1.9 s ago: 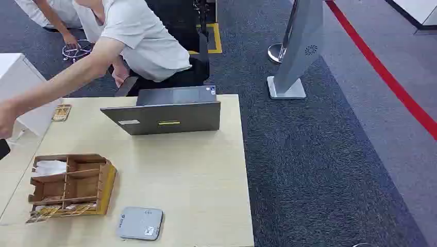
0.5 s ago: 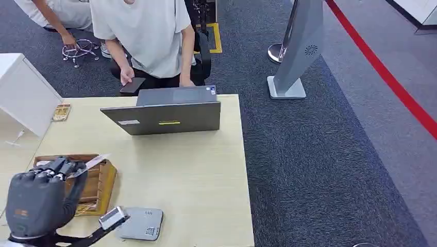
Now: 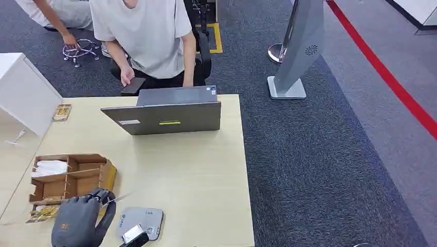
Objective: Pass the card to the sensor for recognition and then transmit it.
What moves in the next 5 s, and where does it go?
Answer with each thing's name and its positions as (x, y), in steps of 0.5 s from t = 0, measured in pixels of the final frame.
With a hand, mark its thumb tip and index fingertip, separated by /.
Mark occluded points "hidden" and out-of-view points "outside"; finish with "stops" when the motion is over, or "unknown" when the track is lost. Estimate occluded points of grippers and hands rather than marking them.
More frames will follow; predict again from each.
printed card: (117, 199) (122, 210) (119, 209) (94, 176) (62, 129) (55, 120) (68, 117) (90, 112) (112, 107) hidden hidden
robot hand: (111, 198)/(106, 194) (115, 208)/(111, 203) (113, 208)/(109, 202) (90, 178)/(86, 172) (53, 136)/(50, 128) (42, 126)/(39, 118) (45, 132)/(39, 114) (50, 142)/(41, 110) (56, 152)/(42, 105) (71, 176)/(59, 128) (83, 208)/(72, 160)
human hand on the right: (183, 91)/(187, 96) (185, 93)/(189, 98) (186, 93)/(190, 98) (169, 87)/(172, 92) (99, 87)/(102, 105) (57, 105)/(59, 119) (67, 111)/(68, 116) (90, 107)/(93, 111) (112, 102)/(119, 105) (144, 76)/(146, 82) (168, 74)/(170, 80)
background person's hand: (79, 46)/(74, 50) (79, 44)/(74, 48) (77, 40)/(74, 45) (74, 36)/(73, 42) (75, 34)/(73, 40) (75, 33)/(74, 39) (76, 34)/(74, 40) (77, 36)/(75, 41) stops

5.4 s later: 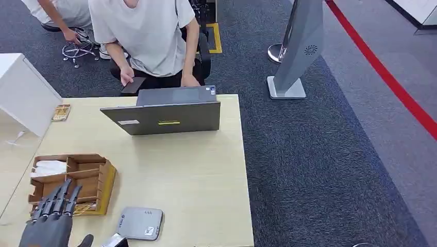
robot hand: (90, 236)/(79, 187) (80, 241)/(67, 192) (69, 245)/(55, 197) (44, 246)/(28, 206) (46, 233)/(17, 191) (61, 229)/(39, 186) (75, 226)/(58, 183) (82, 227)/(67, 184) (78, 230)/(63, 188) (71, 231)/(55, 190) (69, 229)/(53, 188)
human hand on the right: (182, 87)/(187, 91) (184, 89)/(189, 93) (186, 91)/(190, 96) (188, 93)/(192, 98) stops

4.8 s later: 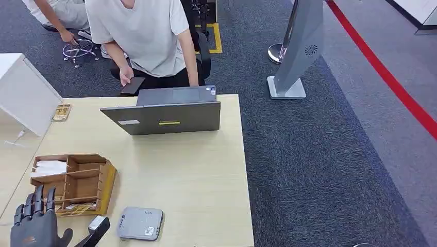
printed card: (81, 209) (81, 209) (81, 209) (81, 209) (81, 209) (81, 209) (79, 200) (77, 185) (66, 154) (52, 128) (49, 104)
robot hand: (69, 230)/(53, 189) (70, 227)/(54, 186) (71, 224)/(56, 183) (72, 220)/(60, 186) (73, 216)/(65, 194) (74, 211)/(71, 201) (72, 203)/(69, 194) (69, 189)/(66, 179) (58, 158)/(57, 149) (45, 133)/(42, 120) (37, 111)/(31, 89)
human hand on the right: (189, 93)/(193, 98) (189, 93)/(193, 98) (189, 93)/(193, 98) (189, 93)/(193, 98) (190, 93)/(194, 98) (192, 93)/(196, 98) (191, 92)/(195, 97) (187, 91)/(191, 96) (143, 72)/(142, 83) (90, 70)/(84, 82) (61, 92)/(56, 99)

